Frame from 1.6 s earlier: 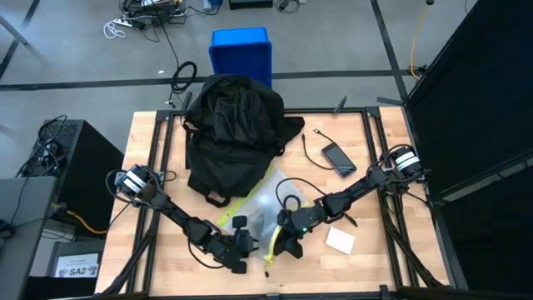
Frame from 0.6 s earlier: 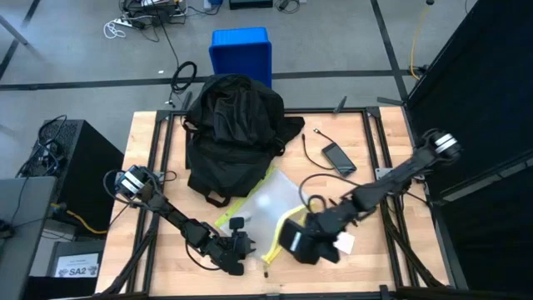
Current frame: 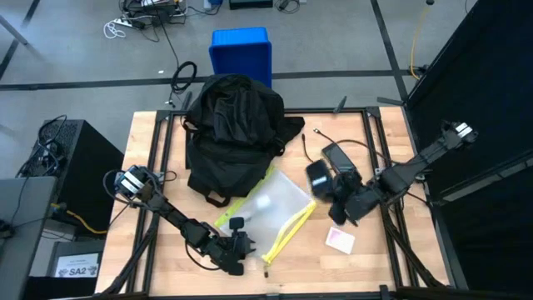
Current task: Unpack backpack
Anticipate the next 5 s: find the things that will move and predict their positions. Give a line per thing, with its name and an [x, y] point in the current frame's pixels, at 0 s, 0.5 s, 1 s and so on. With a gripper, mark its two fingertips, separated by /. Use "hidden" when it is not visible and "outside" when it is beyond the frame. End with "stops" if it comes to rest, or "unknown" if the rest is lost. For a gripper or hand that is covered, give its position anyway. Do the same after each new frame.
calculator: [321, 180] [326, 183] [331, 185] stops
small white charger: [262, 202] [262, 202] [262, 202] [263, 201] [263, 200] [263, 199] [264, 198] [265, 196] [268, 194] [271, 194] [273, 193]
robot's left gripper: [255, 244]/[255, 249] [255, 244]/[255, 249] [255, 244]/[255, 249] [258, 246]/[258, 252] [250, 222]/[251, 227] [245, 203]/[247, 207] [254, 198]/[255, 202] [257, 202]/[258, 206] stops
robot's right gripper: [325, 197]/[326, 196] [343, 196]/[345, 193] [336, 207]/[340, 200] [306, 233]/[307, 226] [301, 244]/[301, 241] [284, 234]/[284, 232] [277, 221]/[278, 218] [272, 207]/[275, 198] [271, 205]/[274, 194] [271, 214]/[274, 200] [287, 232]/[290, 220]

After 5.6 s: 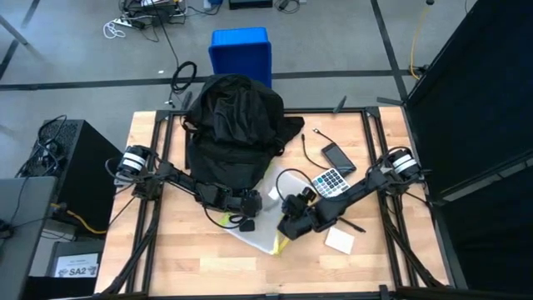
robot's left gripper: [261, 204]/[261, 208] [262, 204]/[262, 209] [262, 205]/[262, 210] [261, 205]/[261, 210] [264, 185]/[265, 189] [267, 190]/[268, 194] stops
robot's right gripper: [282, 210]/[288, 201] [274, 203]/[282, 191] [271, 199]/[276, 190] [274, 206]/[274, 206] [276, 214]/[276, 213] [276, 212]/[278, 207] [283, 208]/[288, 196] [276, 204]/[281, 190] [274, 204]/[278, 190] [272, 201]/[273, 196] [281, 204]/[281, 204]

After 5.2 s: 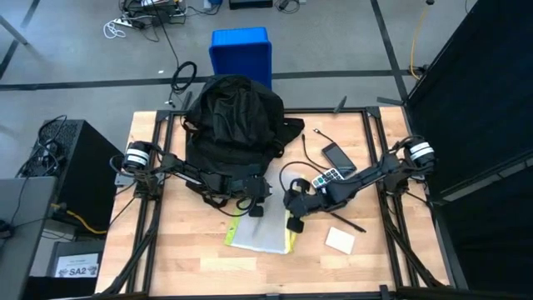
robot's left gripper: [270, 188]/[271, 193] [266, 187]/[266, 191] [264, 186]/[264, 191] [256, 183]/[257, 188] [256, 178]/[257, 183] [265, 183]/[265, 188] [267, 188]/[267, 192] [268, 189]/[268, 193] [270, 191]/[270, 195] [269, 191]/[269, 196] [264, 189]/[264, 194]
robot's right gripper: [283, 206]/[283, 206] [282, 208]/[284, 202] [279, 211]/[282, 197] [278, 211]/[281, 198] [277, 211]/[281, 198] [275, 209]/[279, 195] [270, 206]/[276, 190] [270, 202]/[276, 186] [269, 199]/[275, 184] [266, 200]/[271, 186] [269, 203]/[272, 191]

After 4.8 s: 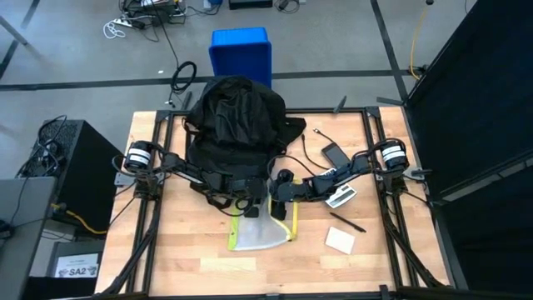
translucent zip pouch with yellow trim: [264, 208] [265, 209] [265, 209] [266, 209] [266, 209] [266, 209] [265, 210] [261, 213] [257, 215] [254, 216] [252, 216]
black pen: [259, 220] [260, 220] [261, 221] [261, 221] [261, 221] [261, 221] [261, 222] [255, 224] [250, 225] [245, 225] [244, 225]
robot's left gripper: [267, 190]/[267, 195] [264, 189]/[264, 193] [264, 189]/[264, 193] [264, 189]/[264, 193] [264, 189]/[264, 193] [264, 189]/[264, 194] [264, 191]/[264, 196] [254, 194]/[254, 199] [253, 204]/[253, 209] [250, 205]/[250, 210] [244, 206]/[244, 210]
robot's right gripper: [267, 201]/[270, 189] [281, 204]/[284, 192] [308, 226]/[309, 211] [315, 227]/[316, 213] [319, 227]/[320, 210] [320, 229]/[321, 212] [307, 223]/[308, 214] [293, 221]/[293, 218] [284, 227]/[284, 225] [283, 227]/[283, 224] [281, 223]/[281, 221]

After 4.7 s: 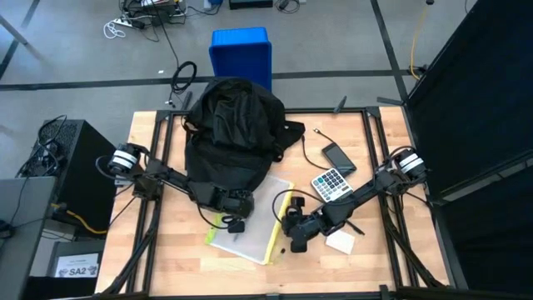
translucent zip pouch with yellow trim: [252, 217] [252, 216] [252, 216] [253, 216] [255, 215] [256, 215] stops
black pen: [243, 225] [244, 225] [244, 224] [246, 224] [248, 224] [250, 224] [253, 225] [257, 227] stops
robot's left gripper: [248, 206]/[248, 211] [246, 205]/[246, 210] [237, 205]/[237, 209] [248, 208]/[248, 213] [250, 209]/[250, 213] [252, 209]/[252, 214] [252, 209]/[252, 214] [257, 213]/[257, 217] [260, 216]/[259, 221] stops
robot's right gripper: [282, 225]/[282, 223] [281, 222]/[281, 219] [281, 223]/[281, 221] [281, 224]/[281, 222] [273, 216]/[274, 212] [290, 222]/[290, 218] [281, 223]/[282, 222] [272, 221]/[272, 217] [276, 218]/[277, 210] [266, 215]/[266, 206] [264, 223]/[263, 215]

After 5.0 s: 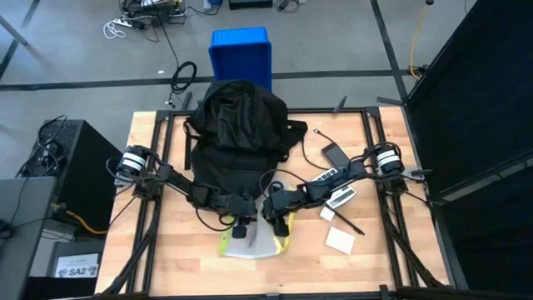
black pen: [257, 227] [257, 224] [266, 223] [284, 219] [313, 205] [326, 193] [297, 201] stops
robot's left gripper: [262, 214]/[262, 219] [262, 210]/[262, 215] [260, 210]/[260, 214] [260, 210]/[260, 214] [260, 210]/[260, 214] [260, 209]/[260, 214] [260, 209]/[260, 214] [266, 205]/[266, 210] [265, 197]/[265, 202] stops
robot's right gripper: [264, 223]/[263, 215] [264, 225]/[264, 225] [275, 225]/[275, 225] [299, 219]/[299, 219] [326, 208]/[326, 208] [339, 198]/[340, 196] [320, 207]/[324, 197] [295, 202]/[296, 195] [292, 188]/[293, 184] [291, 190]/[292, 186] [291, 193]/[292, 189]

